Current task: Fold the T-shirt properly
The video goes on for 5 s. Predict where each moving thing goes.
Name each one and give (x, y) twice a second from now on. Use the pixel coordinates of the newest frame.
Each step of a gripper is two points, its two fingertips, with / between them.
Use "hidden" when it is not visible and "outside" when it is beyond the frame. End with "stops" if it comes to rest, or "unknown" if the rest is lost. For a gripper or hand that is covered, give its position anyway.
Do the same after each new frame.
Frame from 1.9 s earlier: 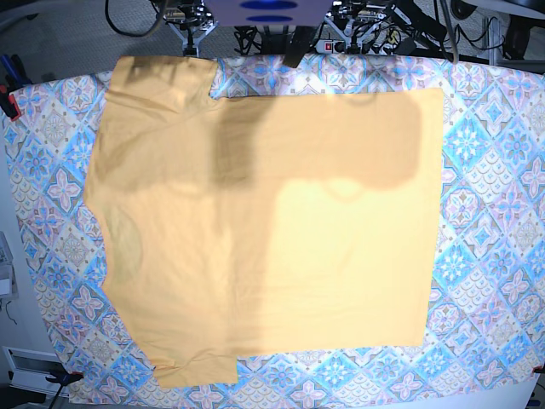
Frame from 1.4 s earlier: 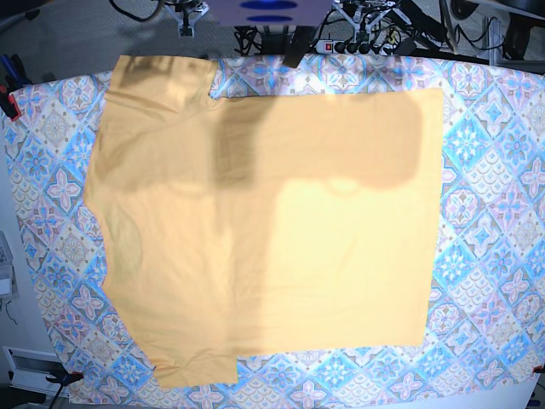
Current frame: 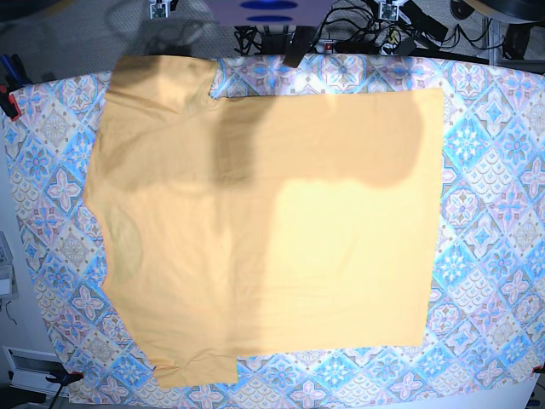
robot's left gripper: (376, 11)/(376, 11) (381, 29)/(381, 29) (391, 49)/(390, 49) (411, 77)/(410, 77) (413, 98)/(411, 98) (412, 95)/(406, 98) (399, 88)/(389, 98) (427, 83)/(421, 96) (429, 88)/(425, 101) (429, 89)/(425, 103) (414, 103)/(412, 112)
robot's right gripper: (172, 0)/(172, 0) (166, 13)/(166, 13) (150, 27)/(150, 27) (149, 33)/(149, 33) (146, 40)/(146, 40) (144, 46)/(144, 46) stops

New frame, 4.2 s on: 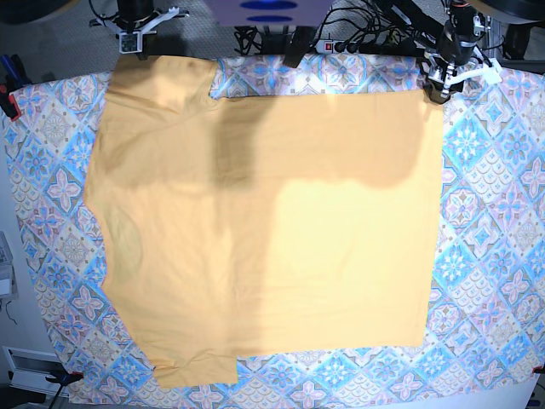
robot's left gripper: (430, 88)/(425, 101) (428, 99)/(424, 112) (411, 101)/(409, 109) (408, 97)/(408, 97) stops
robot's right gripper: (145, 50)/(145, 50) (145, 50)/(145, 50) (145, 50)/(145, 50) (146, 49)/(146, 49) (174, 39)/(166, 42) (141, 62)/(127, 66) (142, 51)/(128, 50) (128, 61)/(115, 57) (123, 61)/(109, 56) (145, 56)/(129, 53) (141, 64)/(124, 69)

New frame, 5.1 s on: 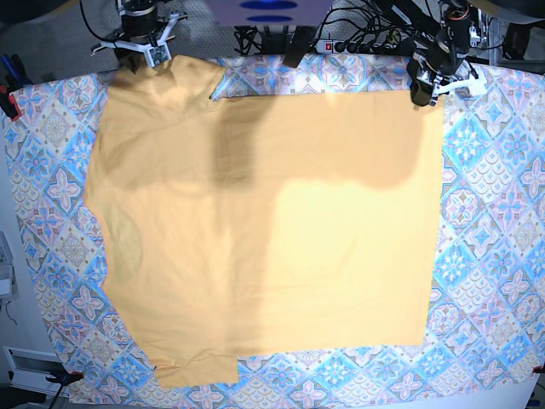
yellow T-shirt: (259, 219) (259, 219) (259, 219) (259, 219) (259, 219) (260, 217) (262, 216) (265, 218) (265, 237) (264, 250) (264, 259)
robot's left gripper: (409, 99)/(409, 100) (409, 99)/(409, 99) (409, 99)/(408, 99) (409, 99)/(408, 99) (409, 99)/(408, 99) (409, 99)/(409, 99) (412, 99)/(411, 100) (433, 116)/(433, 117) (435, 150)/(435, 150) (440, 200)/(440, 201) (434, 224)/(434, 224)
robot's right gripper: (147, 58)/(130, 64) (141, 80)/(124, 86) (126, 87)/(109, 93) (130, 87)/(121, 93) (129, 87)/(128, 88) (143, 78)/(142, 78) (133, 79)/(132, 79) (133, 102)/(133, 102) (126, 151)/(126, 151) (108, 187)/(107, 187) (118, 194)/(118, 194)

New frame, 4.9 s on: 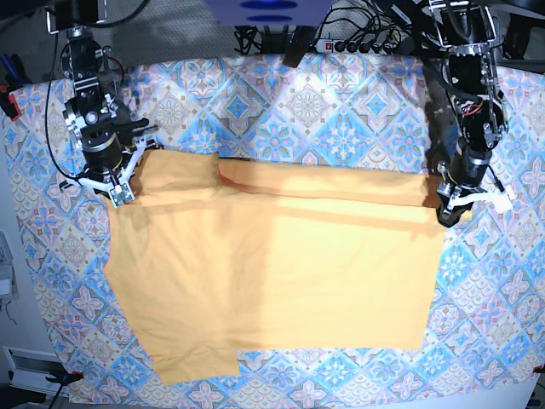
robot's left gripper: (436, 222)/(435, 222) (433, 231)/(432, 232) (430, 233)/(429, 235) (430, 205)/(422, 217) (418, 174)/(415, 188) (418, 184)/(416, 198) (415, 166)/(414, 180) (415, 182)/(413, 196) (412, 192)/(412, 192) stops
robot's right gripper: (117, 192)/(116, 193) (119, 208)/(118, 208) (126, 209)/(123, 210) (132, 196)/(120, 200) (131, 176)/(119, 180) (132, 180)/(120, 185) (131, 175)/(120, 179) (131, 173)/(120, 177) (121, 151)/(110, 156) (118, 140)/(105, 148) (127, 154)/(114, 162)

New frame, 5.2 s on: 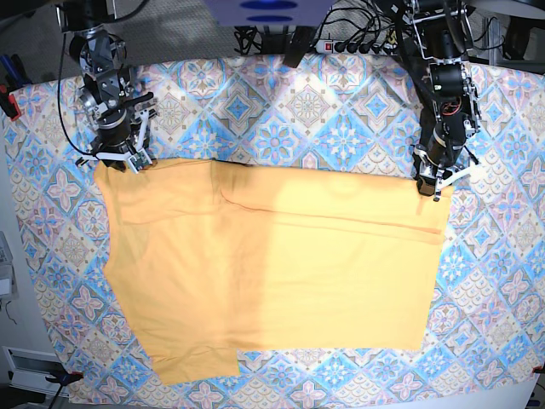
yellow T-shirt: (264, 261) (262, 256) (260, 232) (260, 219) (261, 207) (261, 191) (259, 181) (259, 175) stops
robot's left gripper: (411, 191)/(411, 191) (405, 178)/(405, 178) (411, 154)/(411, 154) (411, 134)/(411, 134) (409, 112)/(409, 113) (409, 96)/(409, 96) (409, 83)/(408, 84) (408, 77)/(408, 77) (408, 73)/(407, 74) (411, 70)/(408, 78) (405, 51)/(402, 59)
robot's right gripper: (124, 156)/(118, 160) (120, 145)/(119, 145) (105, 125)/(104, 126) (106, 123)/(106, 124) (102, 106)/(101, 107) (103, 92)/(102, 93) (98, 78)/(97, 79) (99, 72)/(98, 73) (98, 73)/(98, 73) (99, 72)/(97, 74) (84, 66)/(82, 68)

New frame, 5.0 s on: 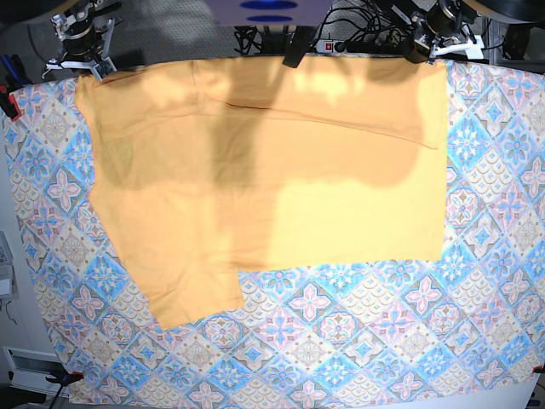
robot's left gripper: (405, 51)/(402, 59) (405, 62)/(402, 70) (412, 112)/(408, 120) (438, 164)/(434, 172) (461, 197)/(456, 205) (459, 222)/(454, 232) (451, 232)/(445, 240) (448, 229)/(441, 238) (437, 225)/(429, 232) (430, 227)/(428, 229) (422, 217)/(422, 217)
robot's right gripper: (84, 66)/(82, 68) (73, 80)/(70, 82) (71, 123)/(68, 124) (95, 187)/(92, 188) (109, 210)/(105, 210) (117, 218)/(113, 219) (117, 218)/(113, 219) (117, 218)/(113, 218) (117, 217)/(114, 218) (118, 214)/(114, 215) (116, 218)/(113, 219)

